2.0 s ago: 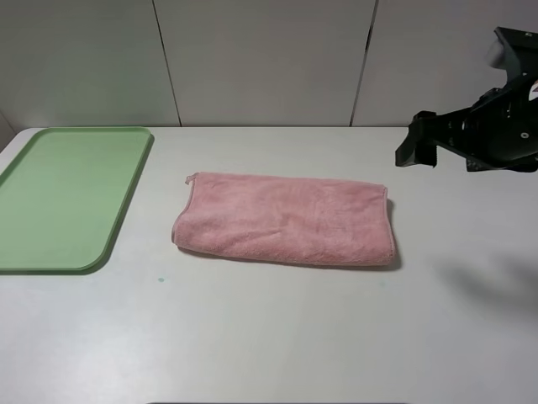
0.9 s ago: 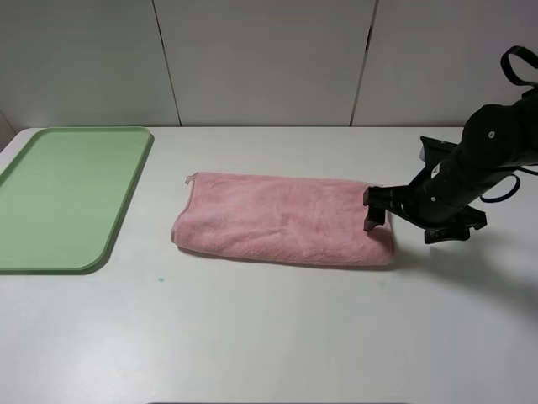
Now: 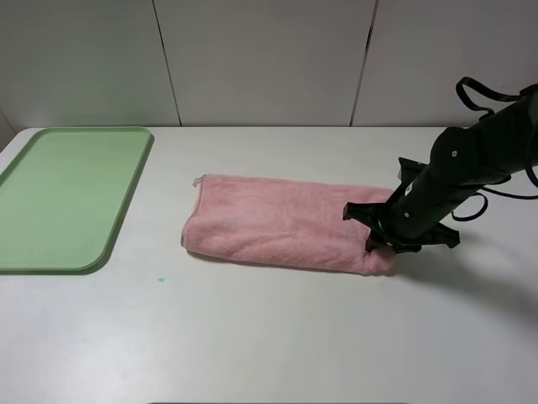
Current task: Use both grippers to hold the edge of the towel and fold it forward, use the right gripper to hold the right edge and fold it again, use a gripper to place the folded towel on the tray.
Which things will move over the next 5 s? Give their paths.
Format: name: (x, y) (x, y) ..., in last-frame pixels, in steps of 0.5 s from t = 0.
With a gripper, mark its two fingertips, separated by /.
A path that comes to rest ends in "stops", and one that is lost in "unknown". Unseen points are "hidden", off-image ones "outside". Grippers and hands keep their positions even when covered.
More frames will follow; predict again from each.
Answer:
pink towel: (288, 224) (292, 228) (338, 239) (361, 246) (342, 252) (324, 256) (320, 258) (317, 259) (315, 258) (315, 253) (315, 249)
right gripper: (369, 250)/(393, 252) (376, 254)/(386, 254) (430, 243)/(439, 241) (444, 228)/(452, 225) (393, 219)/(402, 217) (346, 221)/(355, 219) (320, 227)/(329, 226) (295, 232)/(304, 232) (276, 227)/(301, 229) (263, 213)/(316, 218) (262, 199)/(334, 202)

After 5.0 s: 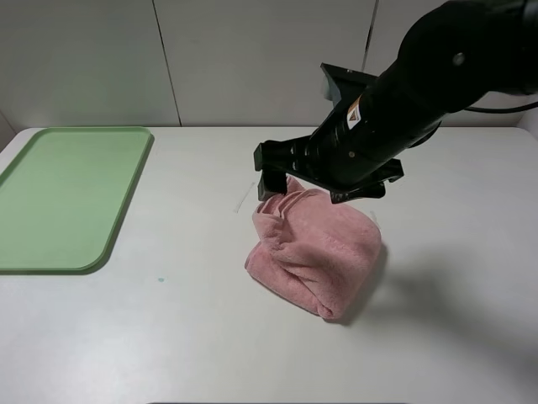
right gripper: (262, 199)/(334, 202) (338, 215)/(386, 213) (426, 226)/(448, 226) (485, 226)/(493, 237) outside outside outside outside outside outside outside

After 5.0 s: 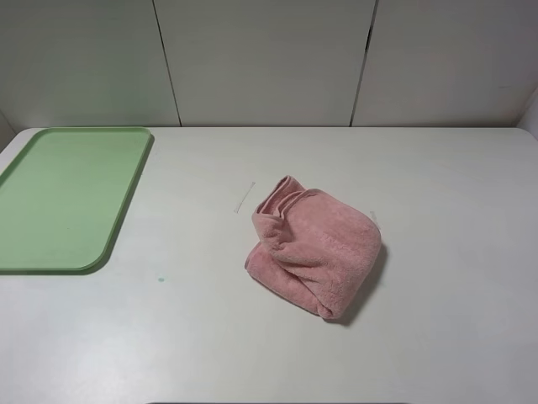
left gripper: outside outside (51, 173)/(51, 188) (157, 185)/(89, 203) (225, 202)/(158, 212) (274, 224)/(208, 226) (295, 246)/(232, 243) (301, 259)/(242, 255) (297, 259)/(252, 256) (285, 255)/(267, 254) (276, 253)/(267, 253)

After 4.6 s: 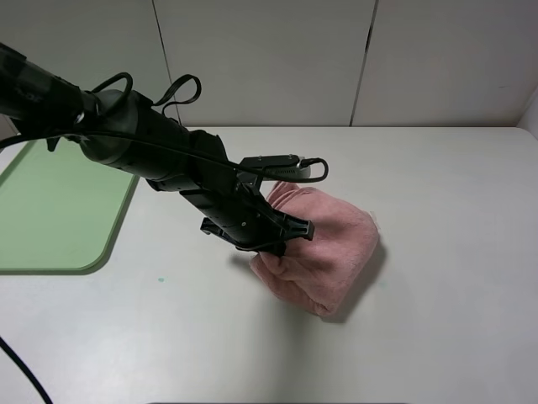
pink towel: (315, 247) (309, 246) (281, 239) (220, 225) (159, 211) (111, 199) (67, 188) (44, 193) (42, 211) stops
left gripper: (281, 254)/(272, 254) (274, 253)/(265, 252) (246, 244)/(238, 243) (187, 225)/(179, 225) (128, 207)/(120, 206) (80, 193)/(72, 192) (35, 181)/(28, 180) (8, 185)/(1, 185) (28, 194)/(0, 192) (32, 195)/(0, 192) (21, 172)/(0, 171)

